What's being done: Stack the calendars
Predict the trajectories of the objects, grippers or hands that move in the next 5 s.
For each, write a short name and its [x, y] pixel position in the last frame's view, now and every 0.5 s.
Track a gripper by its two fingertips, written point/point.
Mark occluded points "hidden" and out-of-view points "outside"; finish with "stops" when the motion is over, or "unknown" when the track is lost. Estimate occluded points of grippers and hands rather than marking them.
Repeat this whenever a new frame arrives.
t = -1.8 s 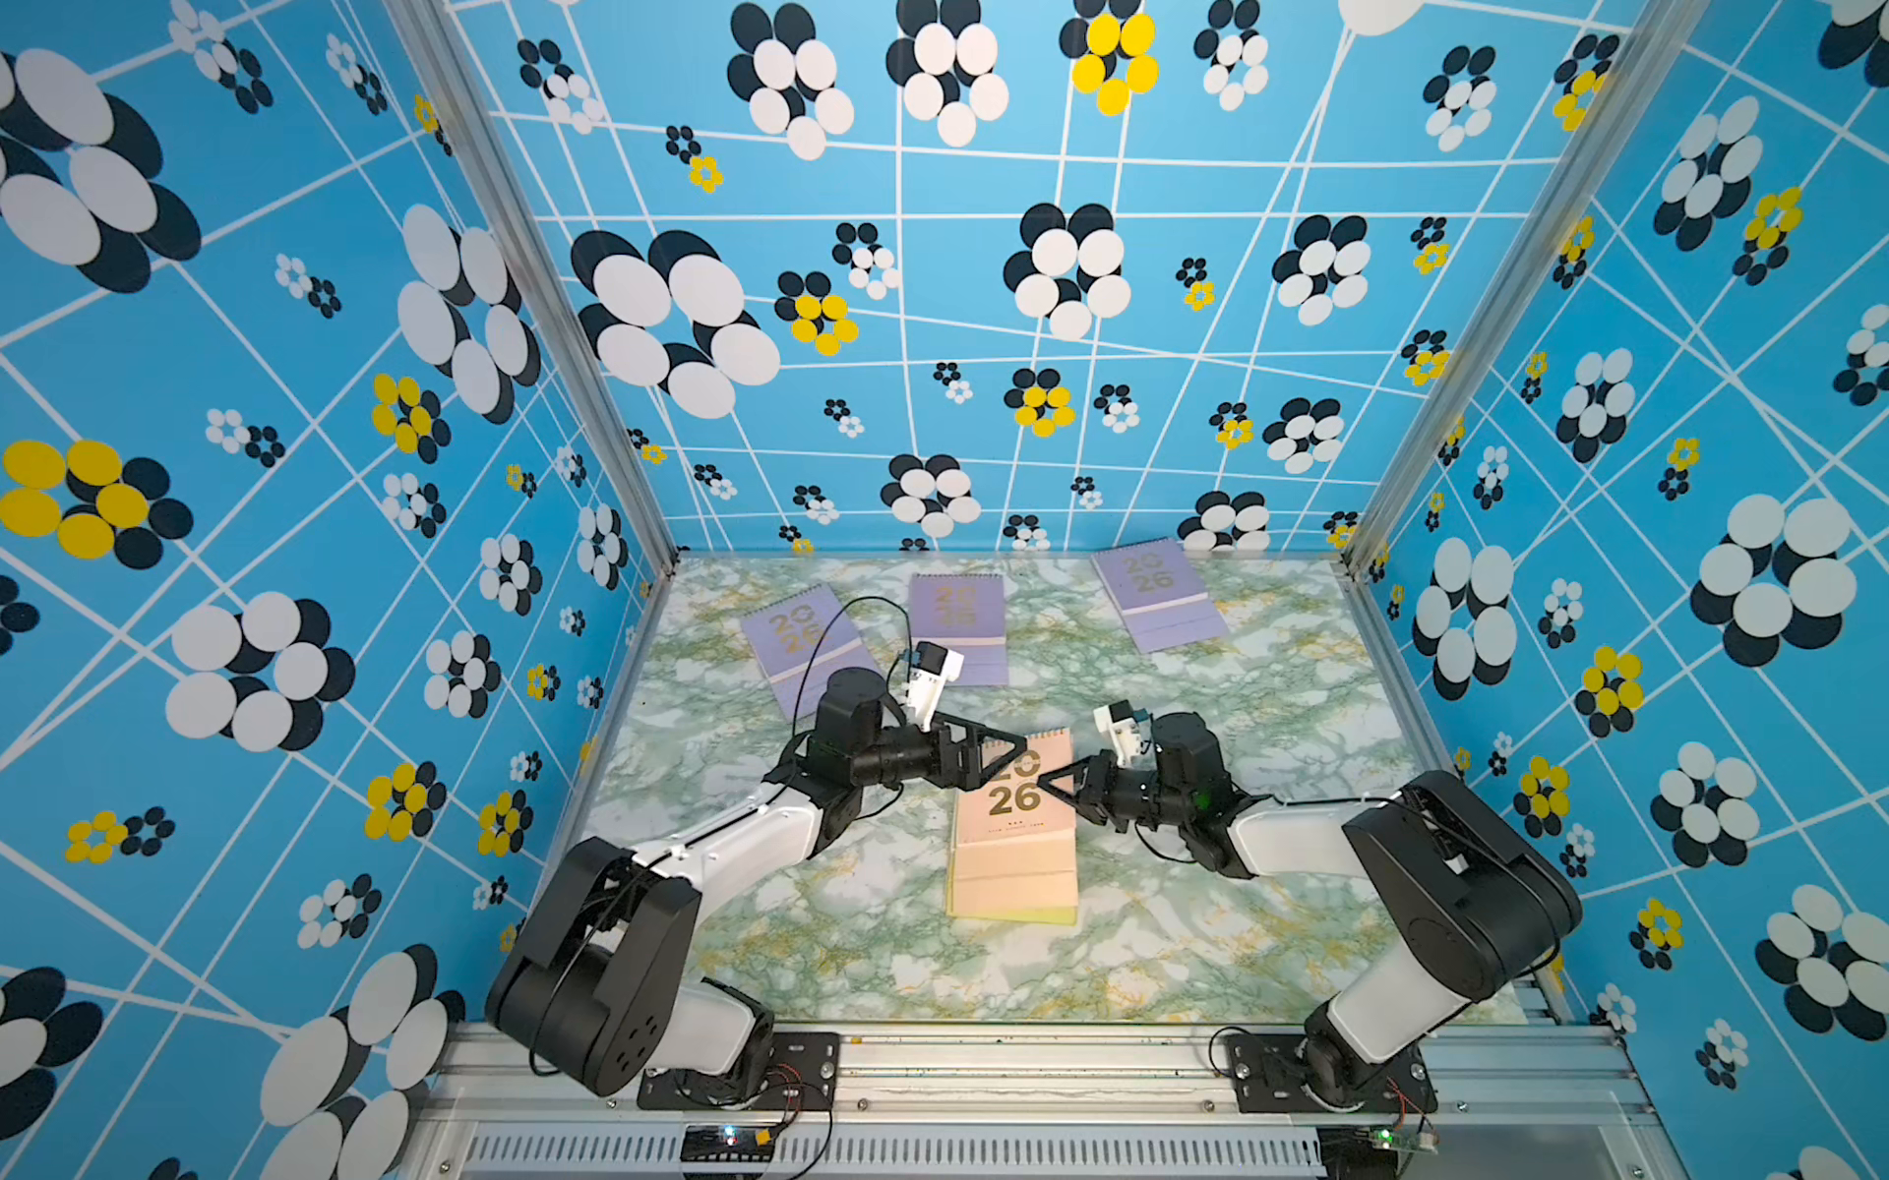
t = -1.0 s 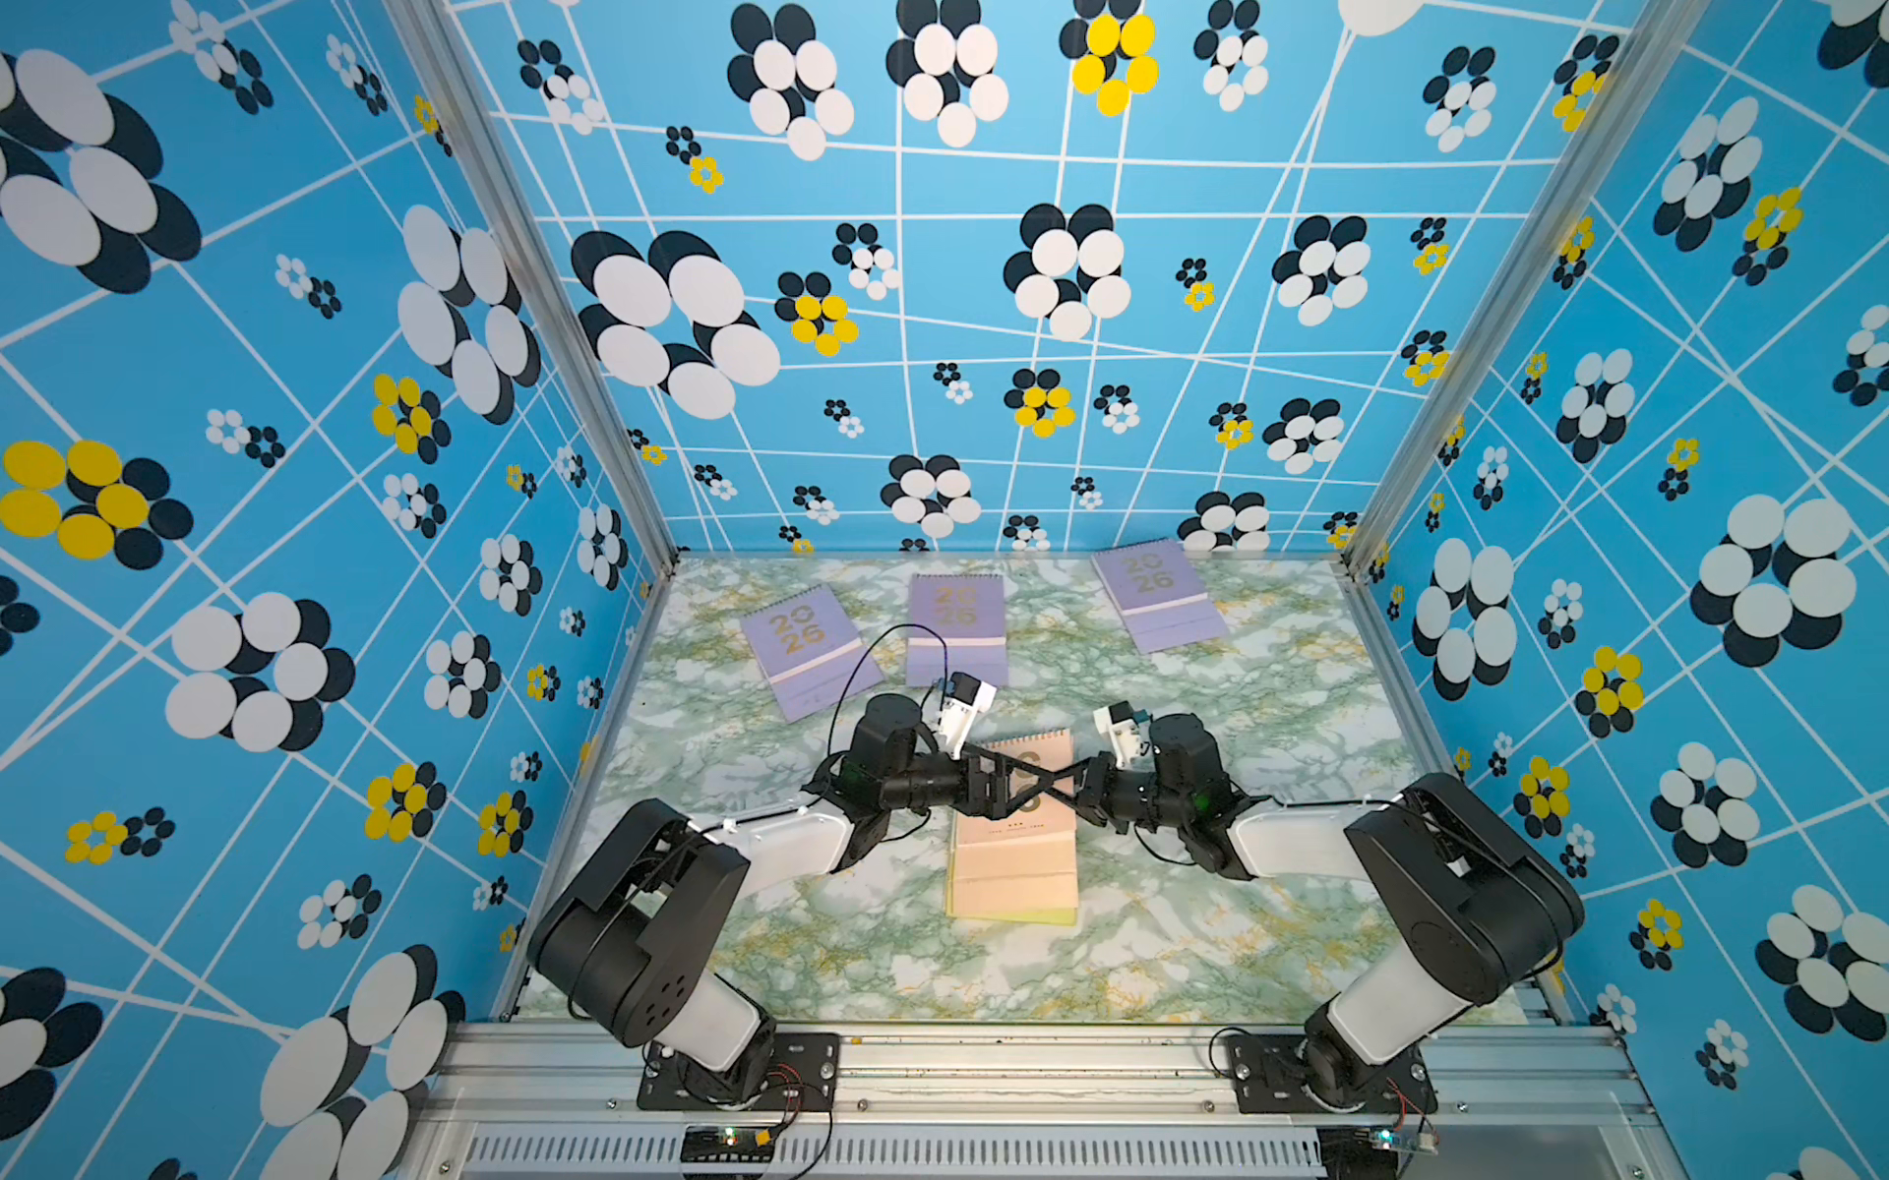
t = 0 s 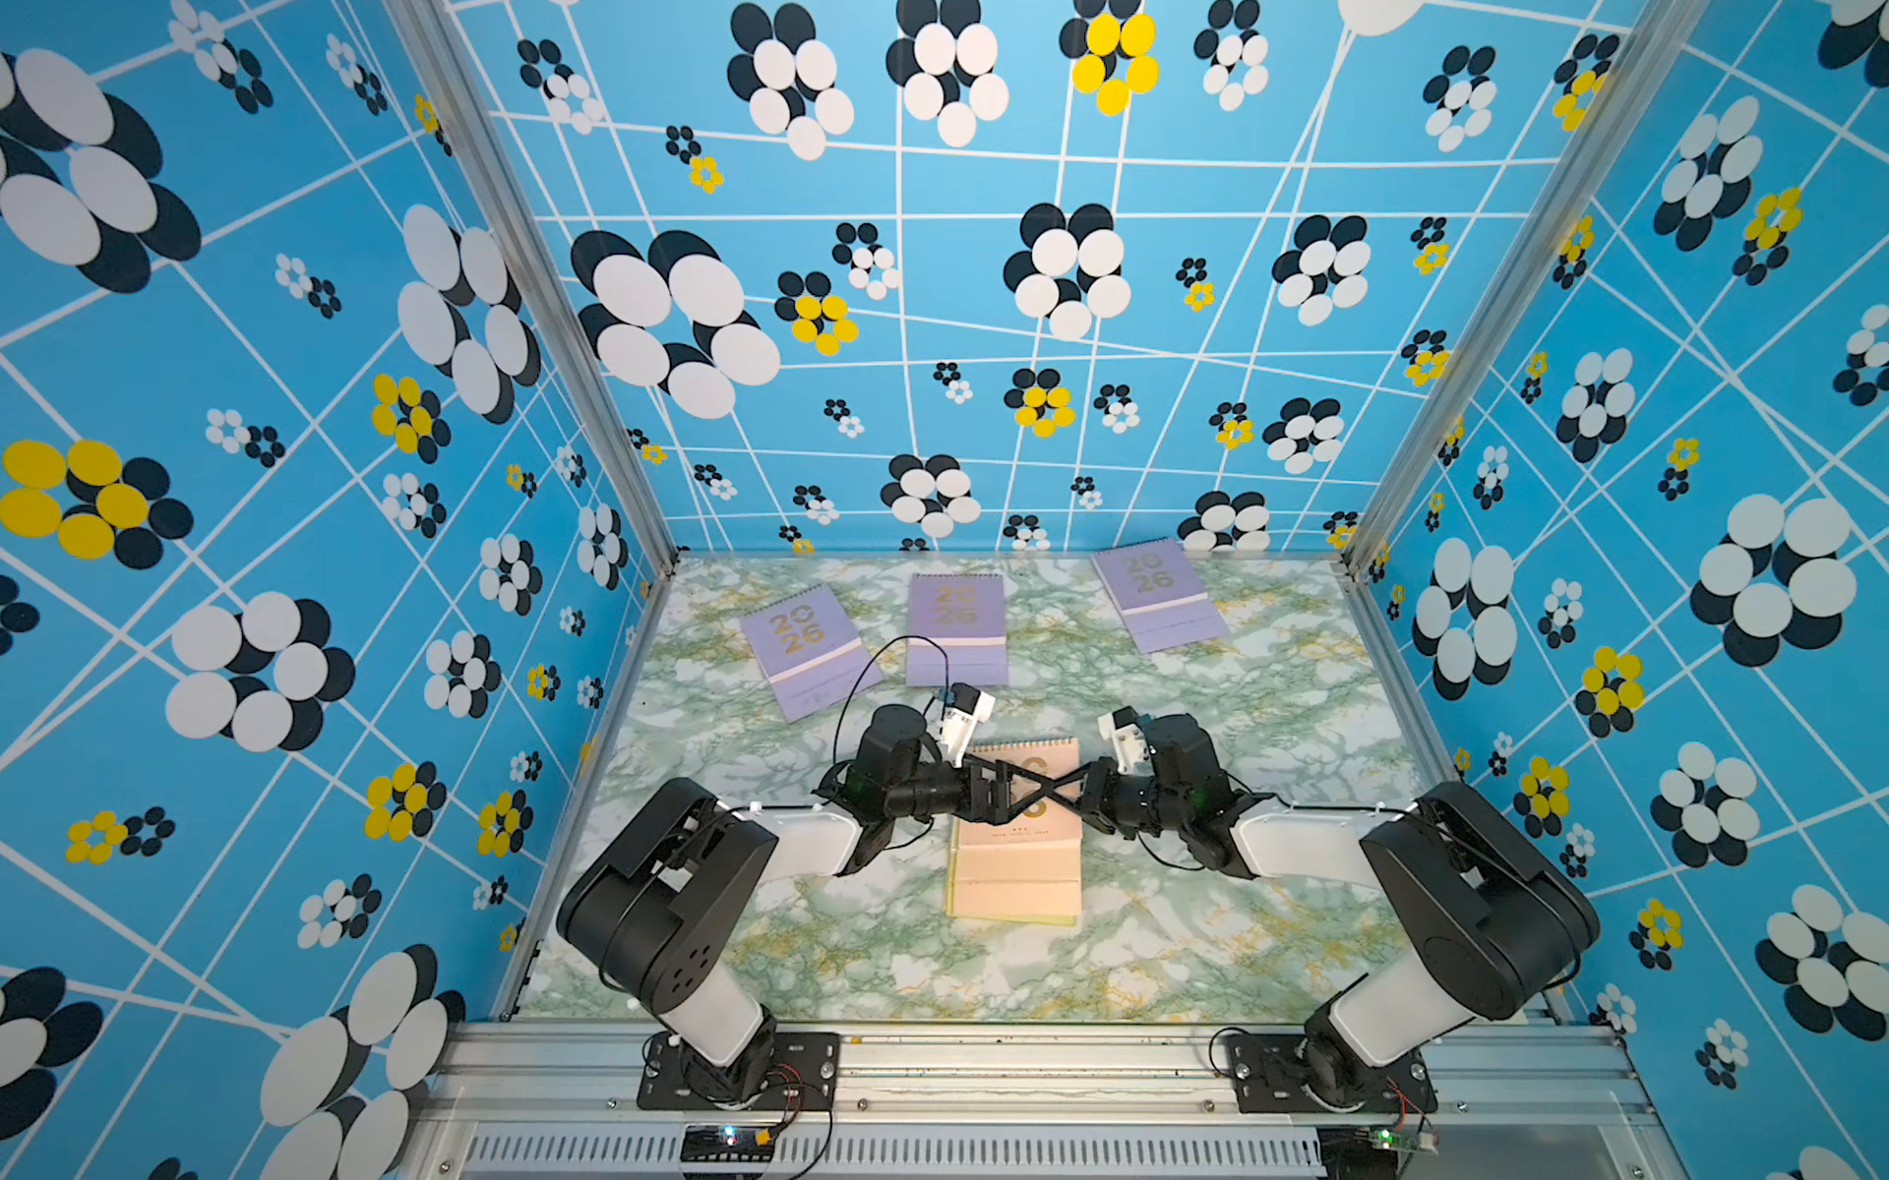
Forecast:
robot's left gripper: [1013, 777]/[1051, 787] [1012, 785]/[1050, 792] [1014, 784]/[1051, 791] [1011, 776]/[1048, 781] [974, 706]/[1027, 720] [932, 709]/[991, 720] [916, 716]/[976, 725] stops
robot's right gripper: [1046, 790]/[1054, 797] [1052, 799]/[1068, 811] [1049, 794]/[1075, 810] [1061, 808]/[1096, 825] [1060, 805]/[1105, 822] [1050, 811]/[1097, 827] [1035, 812]/[1085, 828] [1025, 813]/[1078, 830] [1026, 813]/[1083, 829] [1028, 787]/[1085, 803] [1023, 786]/[1081, 802]

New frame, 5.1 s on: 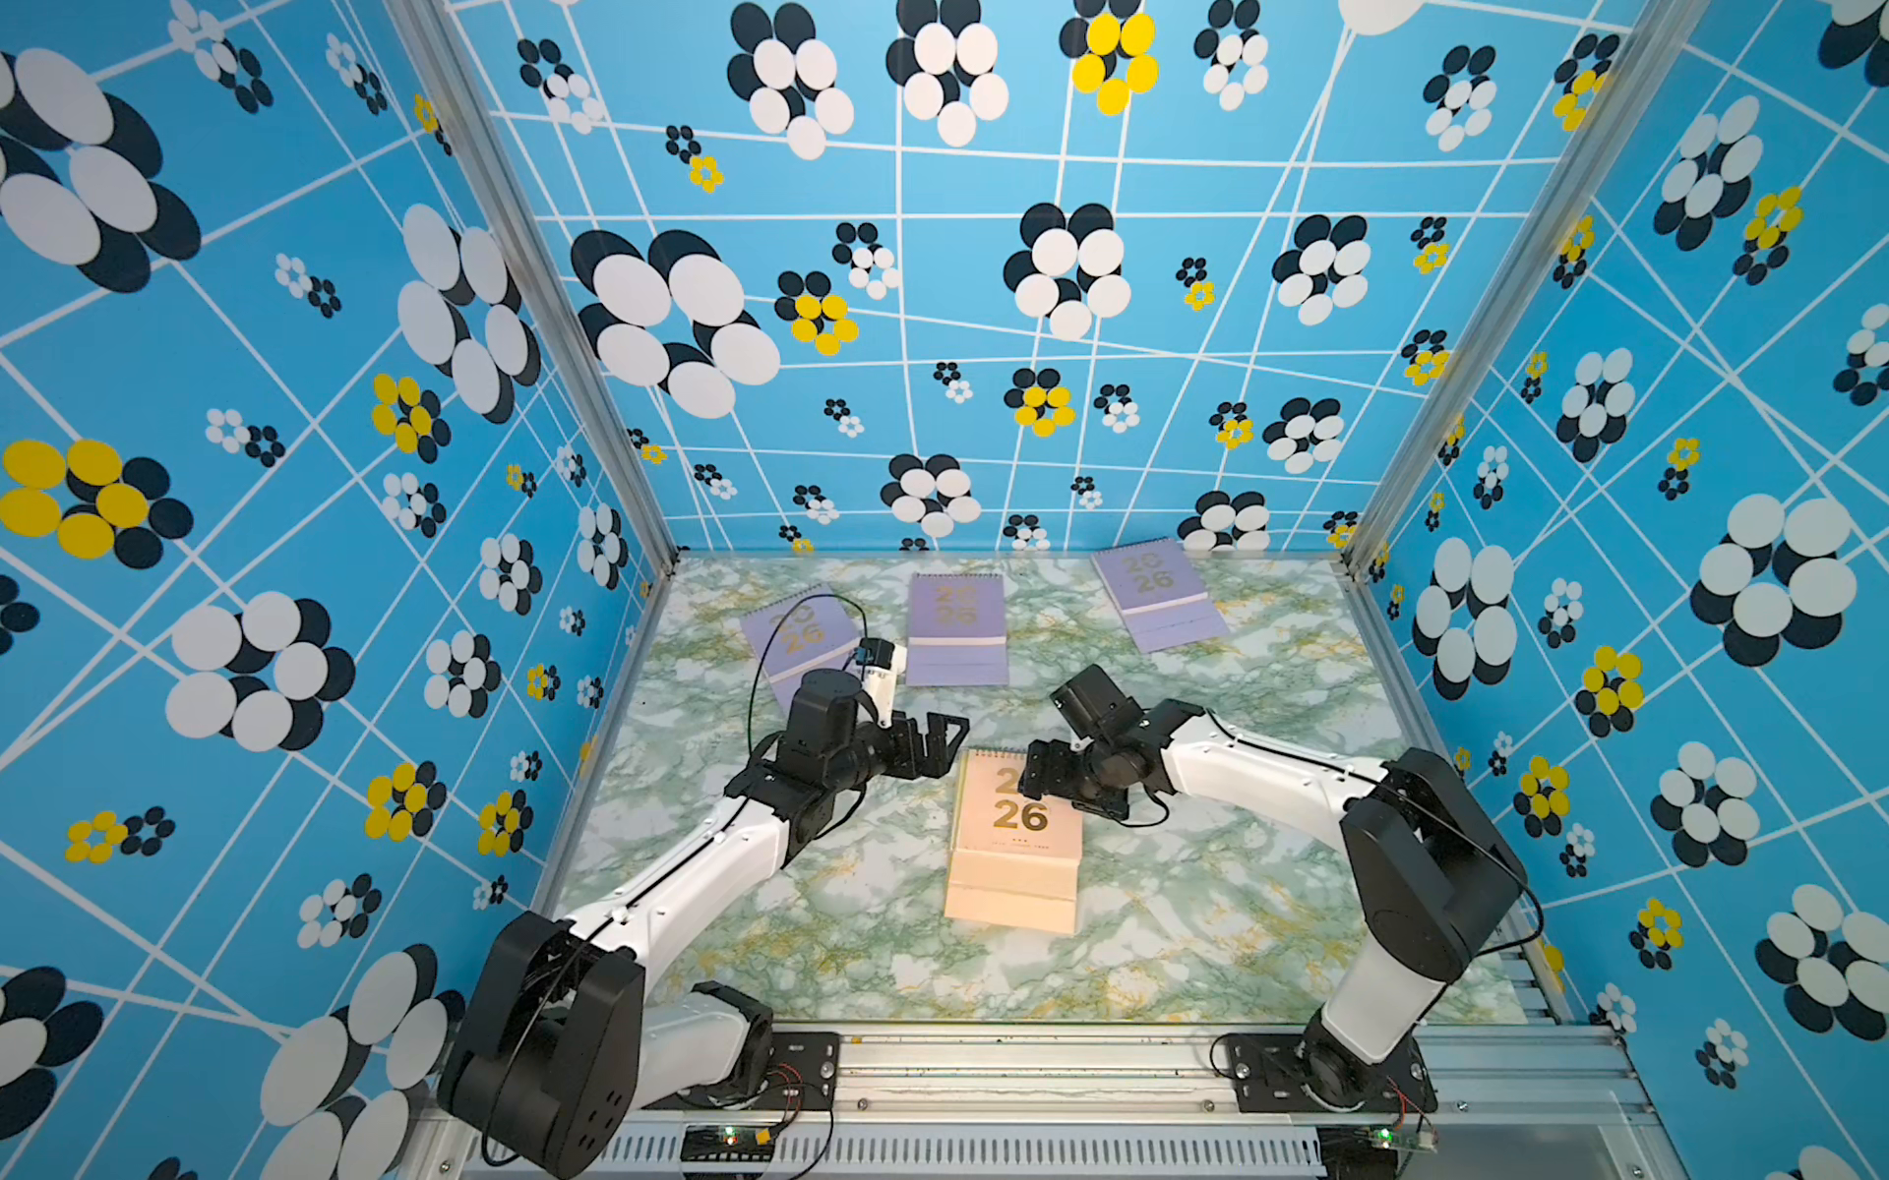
robot's left gripper: [906, 719]/[966, 726] [906, 719]/[966, 726] [904, 721]/[964, 727] [903, 720]/[962, 726] [902, 723]/[962, 729] [902, 724]/[962, 730] [902, 724]/[962, 730] [902, 725]/[962, 731] [902, 725]/[962, 730] [921, 739]/[975, 739] [950, 775]/[1002, 772]

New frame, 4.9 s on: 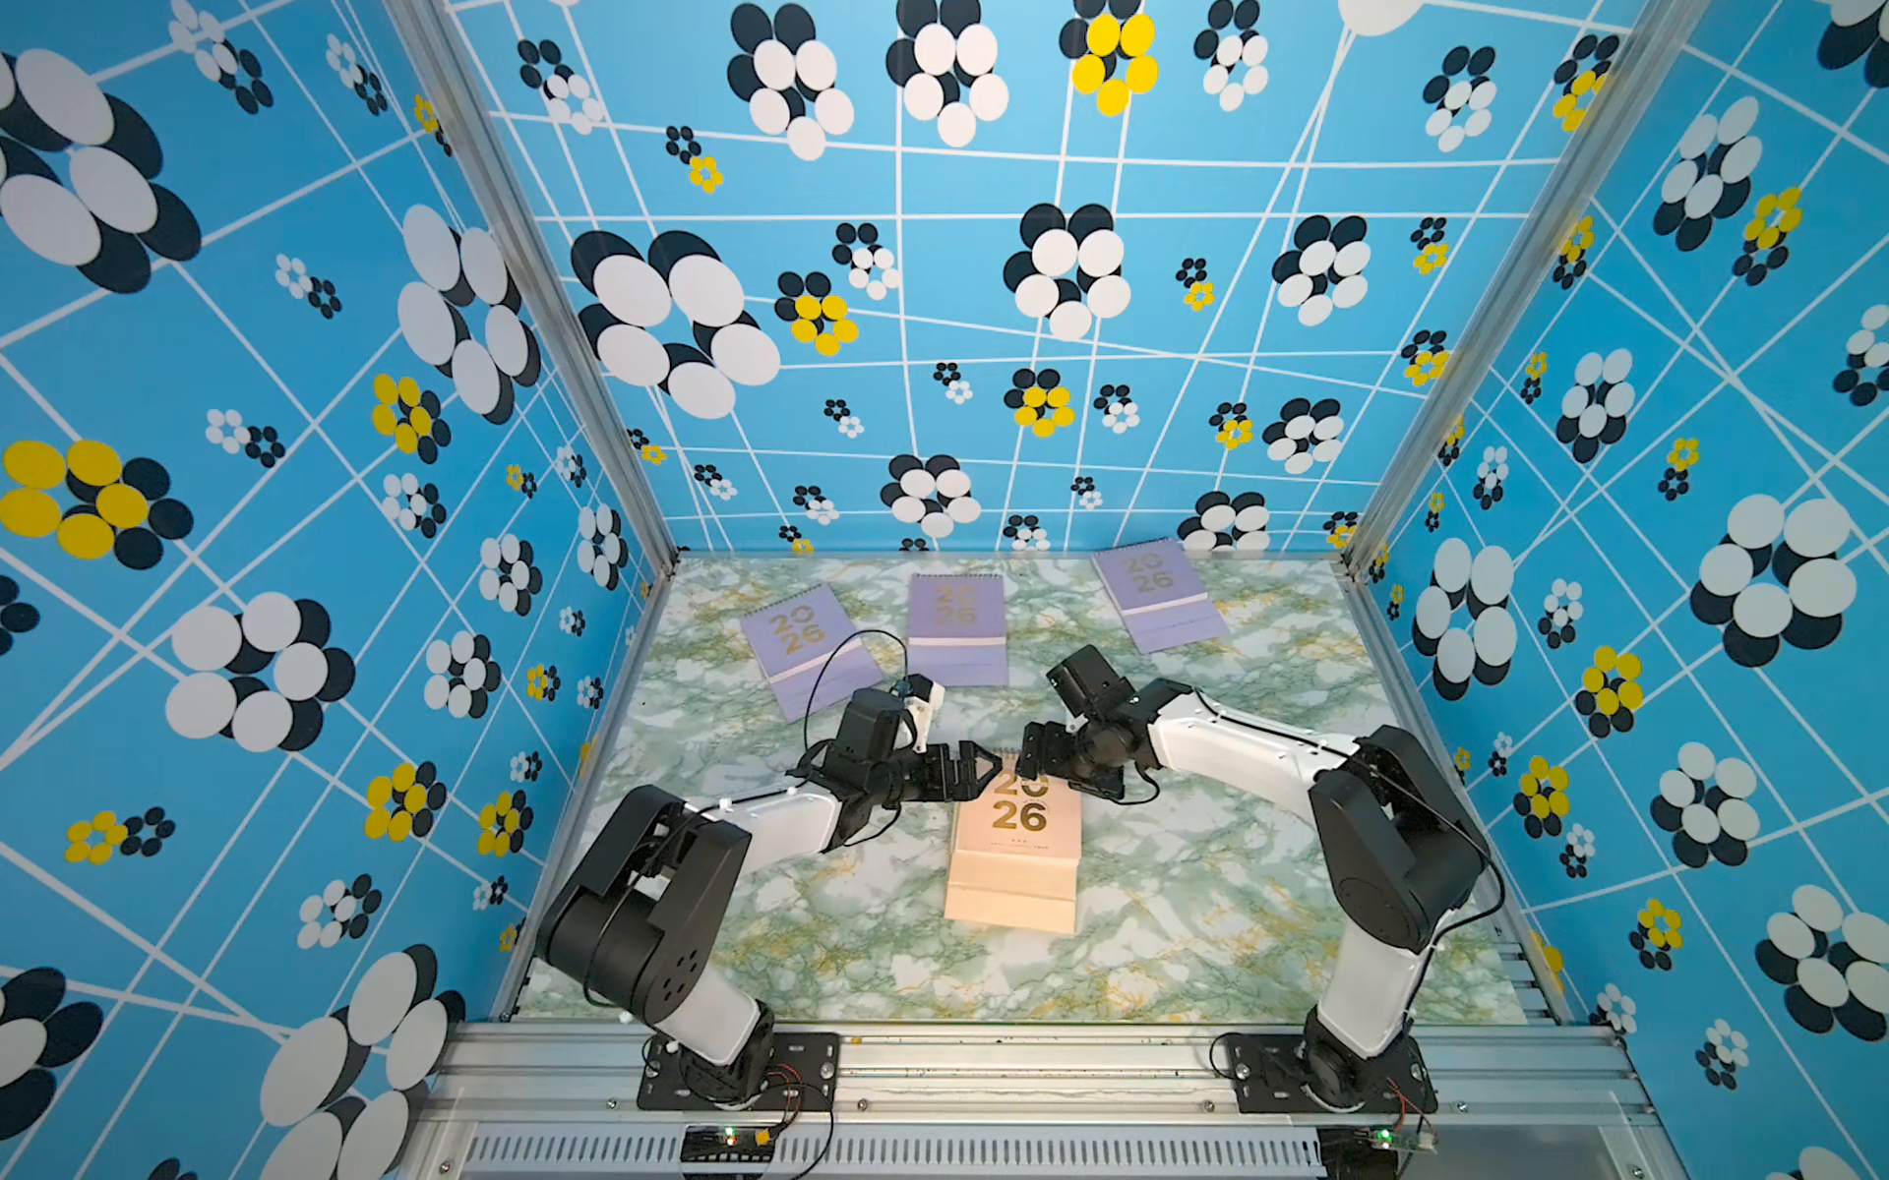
robot's left gripper: [948, 767]/[1000, 765] [952, 772]/[1004, 768] [960, 771]/[1010, 766] [960, 771]/[1011, 766] [960, 771]/[1011, 766] [960, 771]/[1011, 766] [958, 773]/[1010, 767] [920, 720]/[982, 720] [901, 701]/[968, 704] [895, 683]/[962, 686] [895, 684]/[962, 686]
robot's right gripper: [1019, 769]/[1077, 784] [1018, 769]/[1076, 784] [1017, 770]/[1076, 785] [1017, 771]/[1075, 785] [1016, 770]/[1074, 783] [1014, 769]/[1072, 782] [1013, 767]/[1071, 779] [1121, 698]/[1178, 722] [1198, 579]/[1247, 601] [1190, 594]/[1237, 613] [1184, 600]/[1224, 619]

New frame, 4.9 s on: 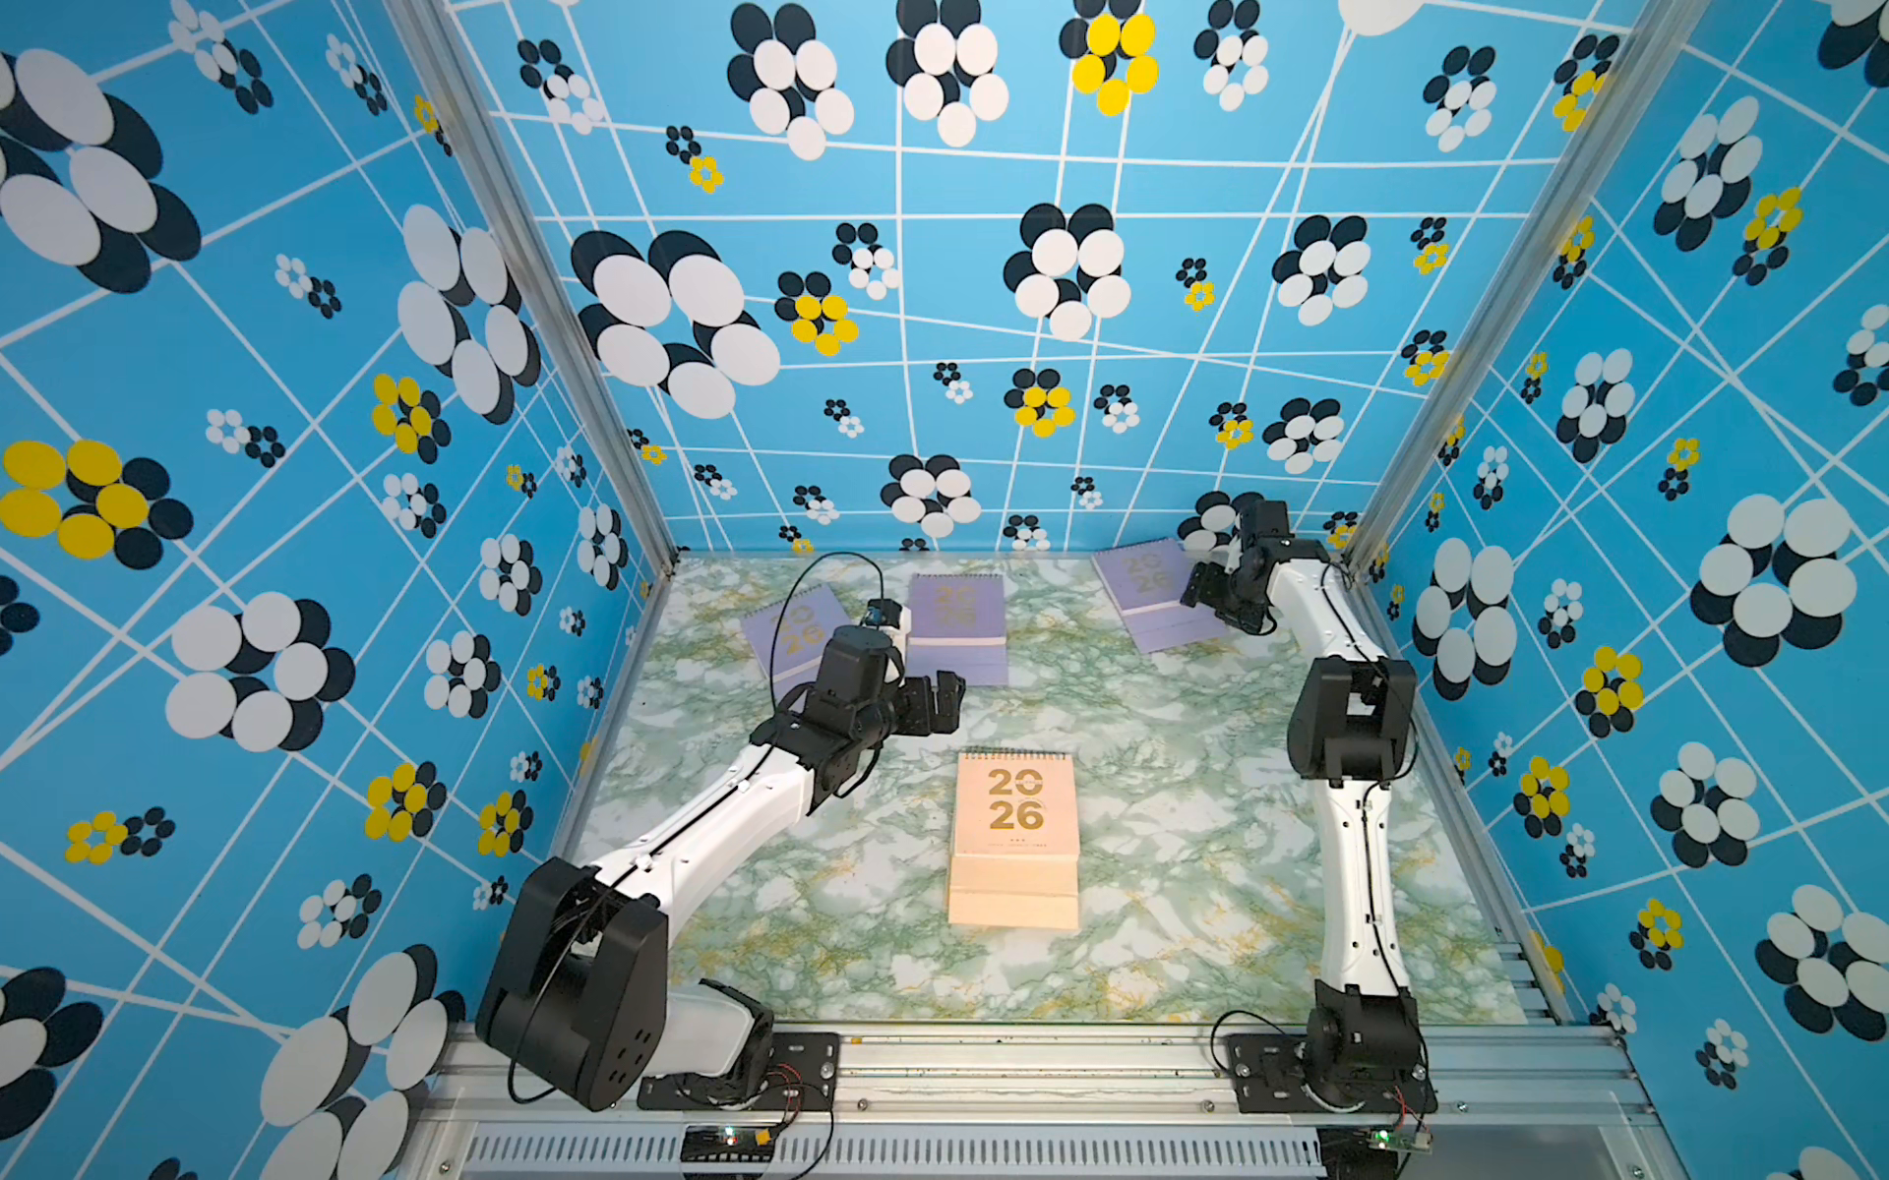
robot's left gripper: [895, 684]/[962, 686] [893, 680]/[961, 683] [891, 691]/[959, 693] [883, 687]/[951, 688] [878, 689]/[947, 690] [876, 693]/[944, 694] [882, 690]/[949, 691] [918, 674]/[983, 677] [951, 657]/[1014, 663] [995, 618]/[1055, 625] [1023, 629]/[1081, 636]
robot's right gripper: [1184, 600]/[1226, 619] [1174, 608]/[1206, 623] [1170, 633]/[1188, 641] [1167, 627]/[1189, 639] [1166, 601]/[1188, 616] [1181, 604]/[1184, 607] [1183, 607]/[1184, 607] [1178, 626]/[1178, 626] [1163, 656]/[1164, 656] [1161, 668]/[1178, 678] [1182, 640]/[1215, 664]

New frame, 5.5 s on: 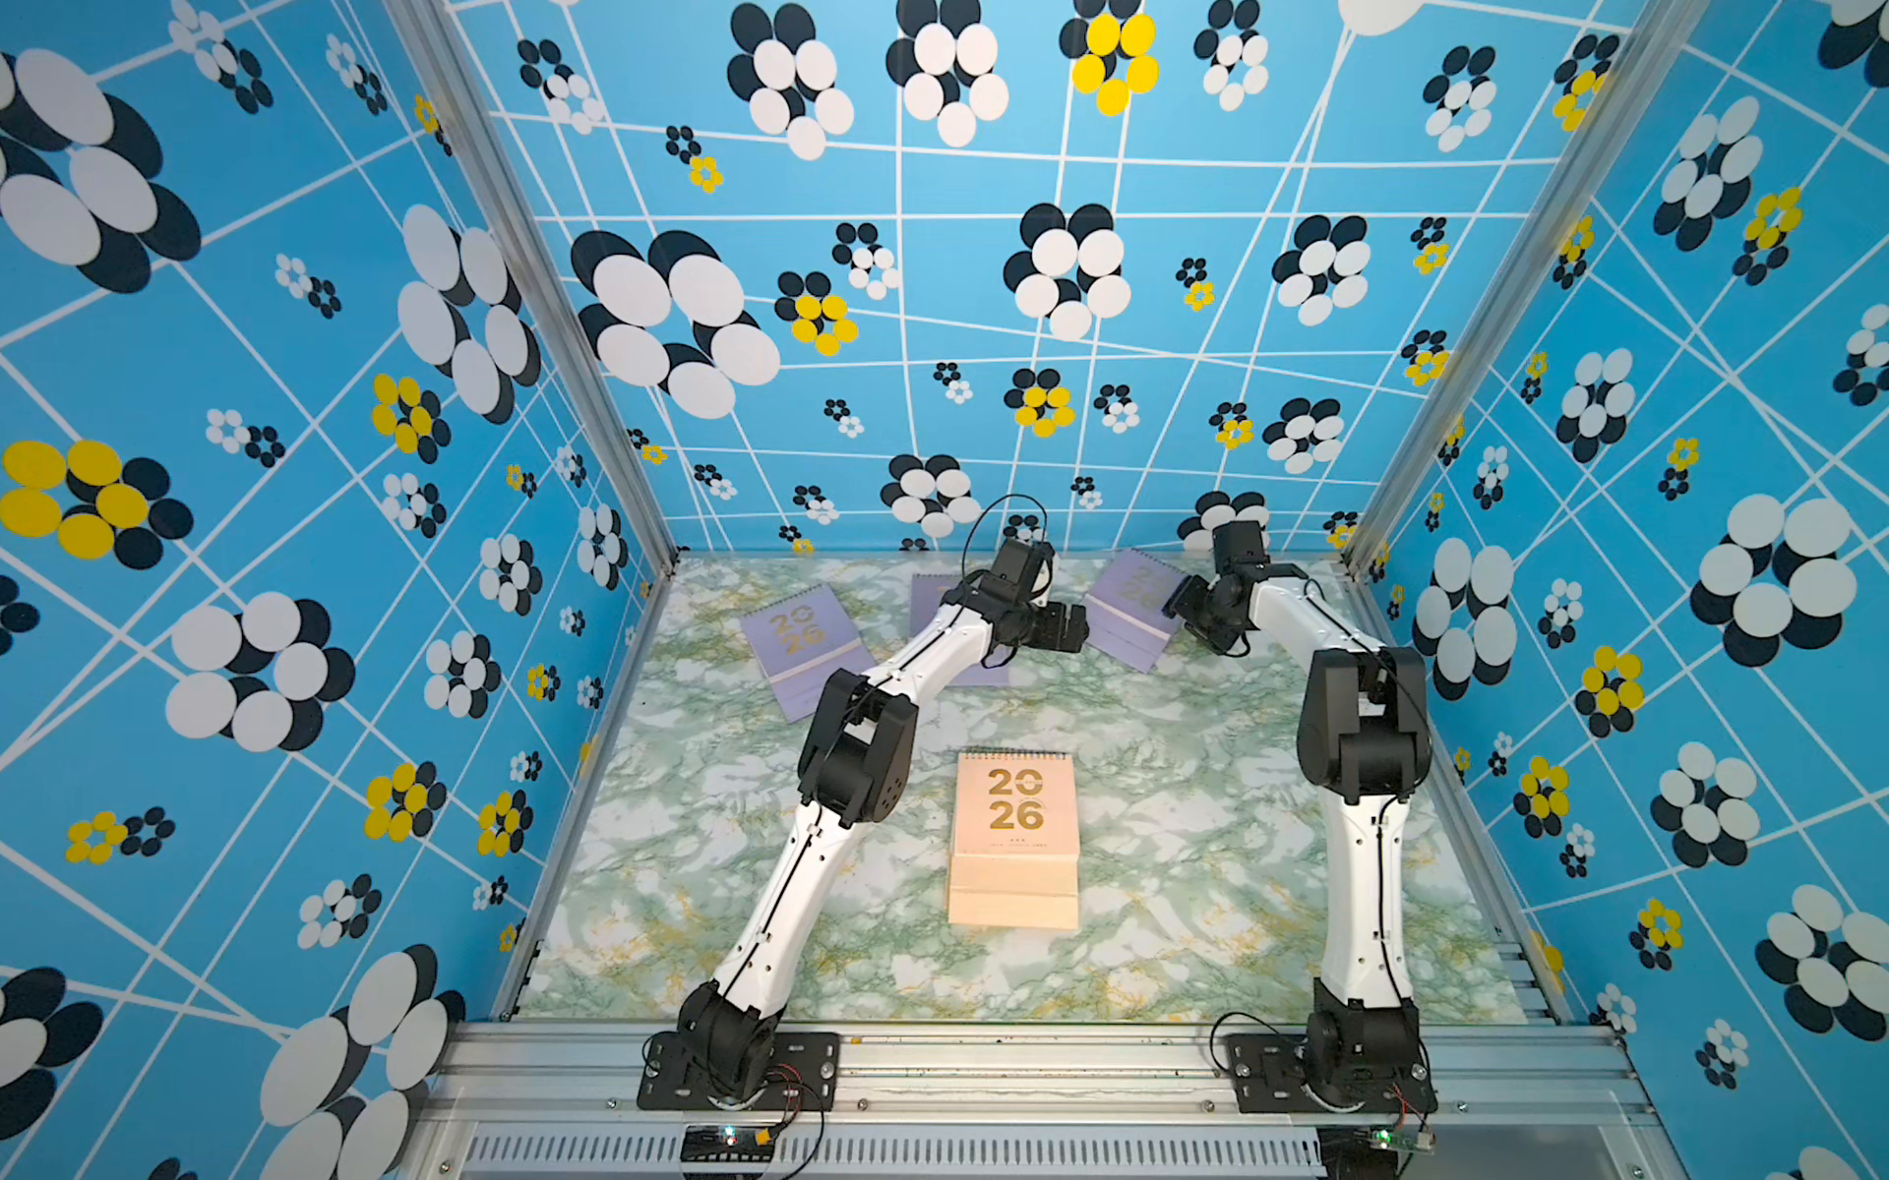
robot's left gripper: [1032, 626]/[1088, 632] [1042, 622]/[1097, 623] [1044, 633]/[1098, 632] [1039, 624]/[1093, 623] [1034, 606]/[1090, 608] [1033, 606]/[1088, 608] [1016, 621]/[1072, 622] [1012, 583]/[1072, 586] [1003, 593]/[1064, 597] [993, 598]/[1054, 603] [988, 586]/[1049, 591]
robot's right gripper: [1167, 612]/[1199, 637] [1158, 602]/[1185, 625] [1161, 616]/[1167, 621] [1164, 618]/[1165, 619] [1161, 619]/[1170, 627] [1132, 619]/[1151, 633] [1162, 559]/[1195, 588] [1170, 557]/[1202, 592] [1169, 547]/[1197, 583] [1158, 539]/[1180, 573] [1147, 550]/[1170, 581]

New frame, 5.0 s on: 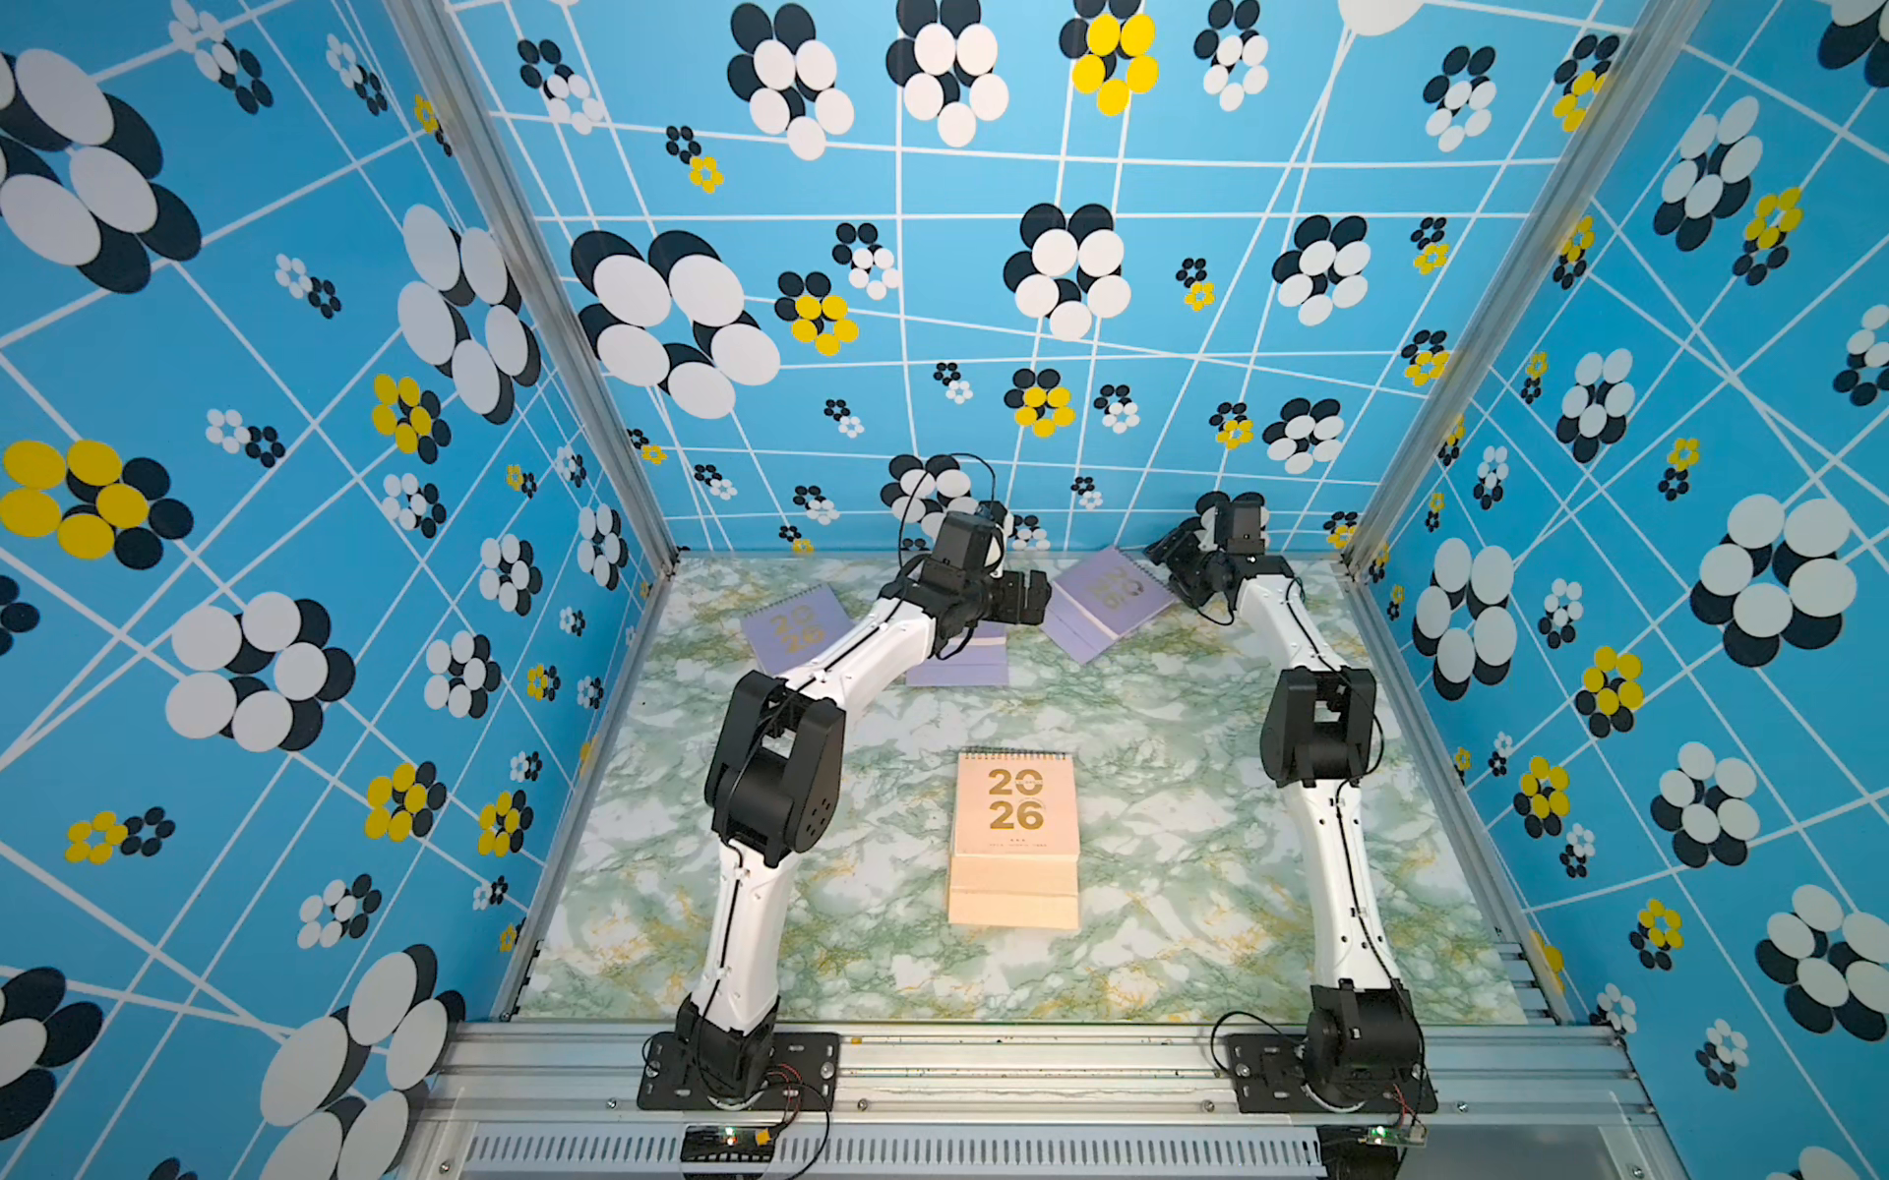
purple 2026 calendar: [1104, 602] [1092, 604] [1080, 602] [1077, 602] [1072, 602] [1072, 604] [1090, 620] [1121, 651] [1140, 670] stops
robot's left gripper: [988, 586]/[1049, 591] [1003, 584]/[1060, 589] [1006, 585]/[1060, 588] [1009, 601]/[1062, 601] [1011, 614]/[1064, 613] [1012, 618]/[1064, 616] [1013, 620]/[1064, 618] [1013, 617]/[1065, 615] [1013, 618]/[1065, 616] [1014, 606]/[1067, 607] [999, 585]/[1055, 587]
robot's right gripper: [1147, 550]/[1170, 581] [1138, 572]/[1165, 601] [1119, 586]/[1149, 613] [1132, 602]/[1158, 621] [1124, 614]/[1142, 625] [1136, 621]/[1145, 626] [1149, 639]/[1158, 643] [1176, 687]/[1186, 692] [1222, 744]/[1235, 751] [1203, 725]/[1244, 748] [1158, 752]/[1209, 778]

